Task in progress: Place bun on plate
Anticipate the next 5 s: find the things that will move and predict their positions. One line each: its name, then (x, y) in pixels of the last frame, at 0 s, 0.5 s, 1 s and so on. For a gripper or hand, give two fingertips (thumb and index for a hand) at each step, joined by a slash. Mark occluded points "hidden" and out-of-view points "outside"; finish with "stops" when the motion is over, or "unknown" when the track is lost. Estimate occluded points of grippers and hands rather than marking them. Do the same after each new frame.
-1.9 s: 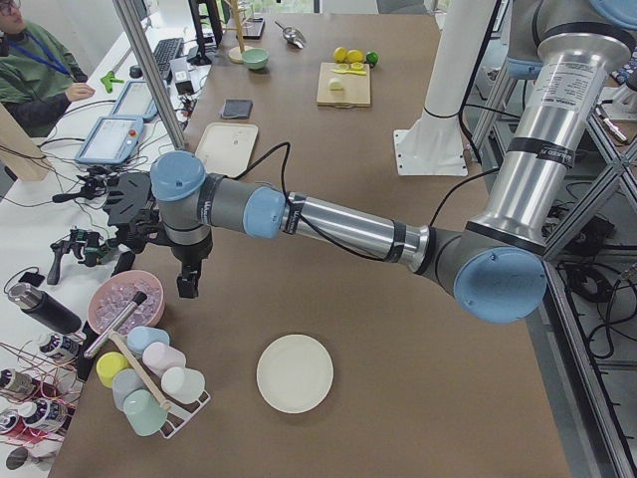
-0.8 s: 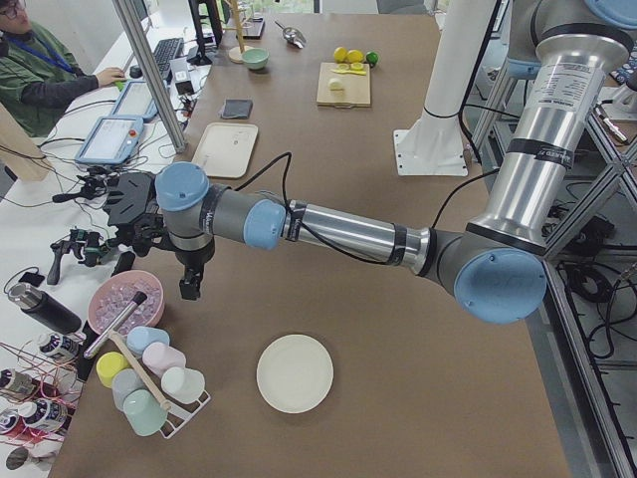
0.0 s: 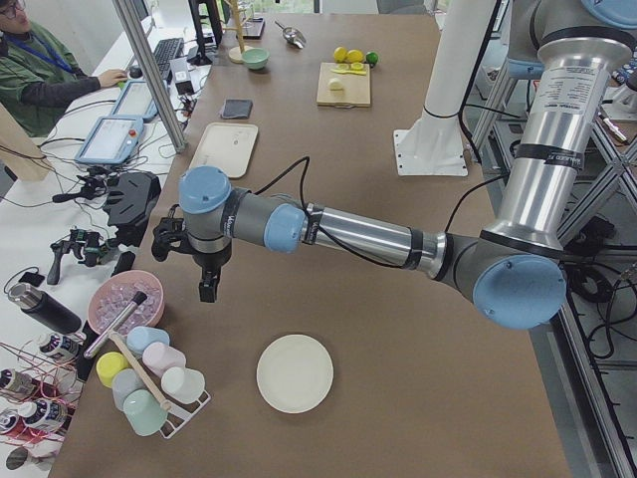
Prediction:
left gripper: (207, 302)/(210, 291) (216, 327)/(220, 316) (233, 366)/(238, 355) (251, 397)/(255, 386) (262, 411)/(266, 399) (269, 421)/(273, 409) (273, 428)/(277, 416) (274, 431)/(277, 418) (272, 432)/(275, 419) stops
person's hand: (120, 73)/(127, 77) (120, 73)/(127, 77) (108, 72)/(116, 75) outside outside outside outside outside outside outside outside

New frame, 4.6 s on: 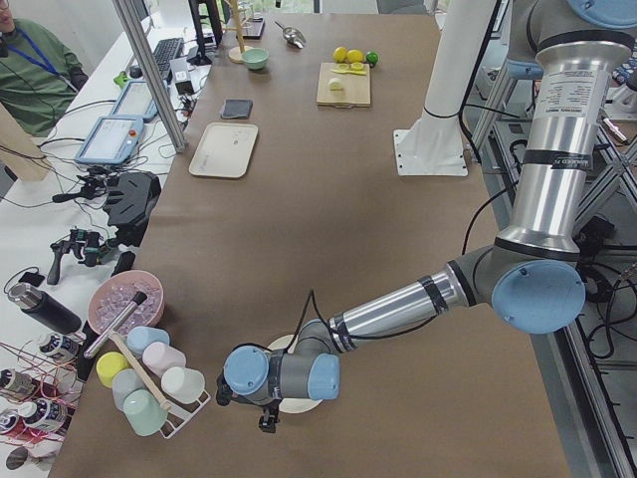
round cream plate: (295, 373) (295, 373) (295, 372) (289, 363) (279, 347) (265, 319) (244, 267) (245, 180) (265, 148) (283, 144) (299, 145)
left gripper: (267, 432)/(270, 419) (268, 430)/(271, 418) (269, 427)/(273, 417) (266, 416)/(270, 407) (257, 397)/(261, 389) (245, 369)/(249, 361) (222, 318)/(226, 311) (229, 215)/(232, 209) (258, 172)/(262, 168) (277, 164)/(281, 161) (291, 164)/(296, 161)

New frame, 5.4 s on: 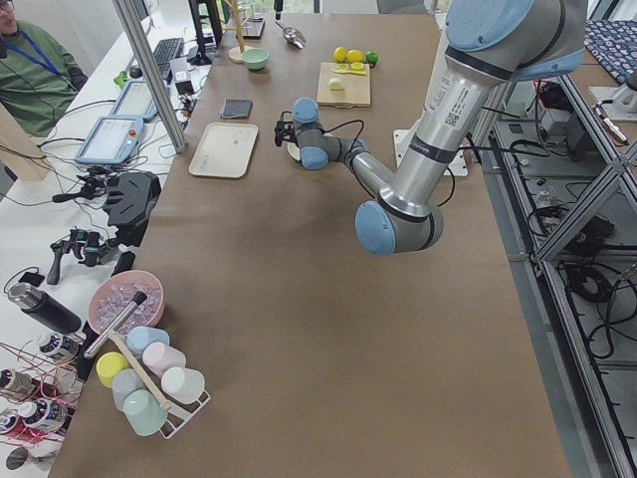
left gripper: (302, 164)/(307, 161) (271, 185)/(276, 180) (241, 206)/(246, 200) (226, 239)/(232, 234) (220, 247)/(226, 242) (215, 255)/(220, 249) (210, 261)/(215, 255) (211, 264)/(216, 258) (211, 267)/(216, 261) (212, 271)/(217, 265) (215, 275)/(220, 269)
right gripper: (277, 20)/(280, 18) (280, 23)/(283, 21) (283, 27)/(286, 25) (290, 38)/(293, 35) (304, 55)/(306, 51) (317, 71)/(318, 66) (328, 84)/(329, 79) (333, 86)/(334, 81) (337, 88)/(338, 83) (336, 88)/(337, 83) (326, 84)/(327, 80)

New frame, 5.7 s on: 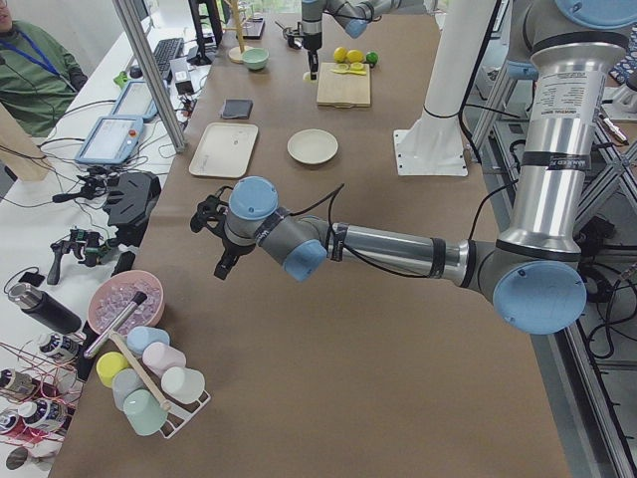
pale yellow bun: (311, 77) (309, 99) (307, 121) (310, 130) (313, 142) (314, 147) stops
left gripper: (219, 279)/(223, 273) (221, 278)/(225, 272) (224, 278)/(227, 272) (224, 280)/(228, 274) (224, 281)/(228, 275) (224, 284)/(228, 278) (224, 289)/(228, 282) (208, 298)/(211, 290) (190, 308)/(193, 299) (187, 313)/(190, 304) (184, 318)/(187, 308)
right gripper: (313, 80)/(315, 76) (312, 101)/(313, 97) (311, 123)/(312, 118) (314, 132)/(316, 127) (319, 136)/(316, 129) (316, 131)/(308, 124) (307, 123)/(297, 115) (285, 93)/(278, 87) (261, 61)/(258, 57) (266, 42)/(265, 38) (272, 22)/(273, 19)

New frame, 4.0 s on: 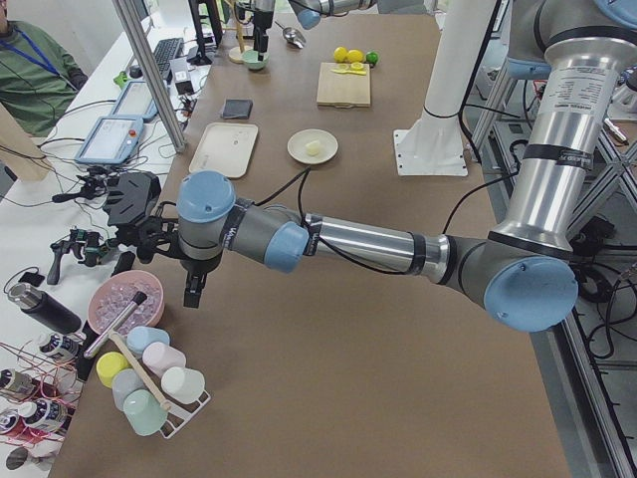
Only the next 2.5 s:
right gripper: (261, 61)/(258, 57) (266, 42)/(265, 38) (272, 22)/(273, 19) outside outside outside

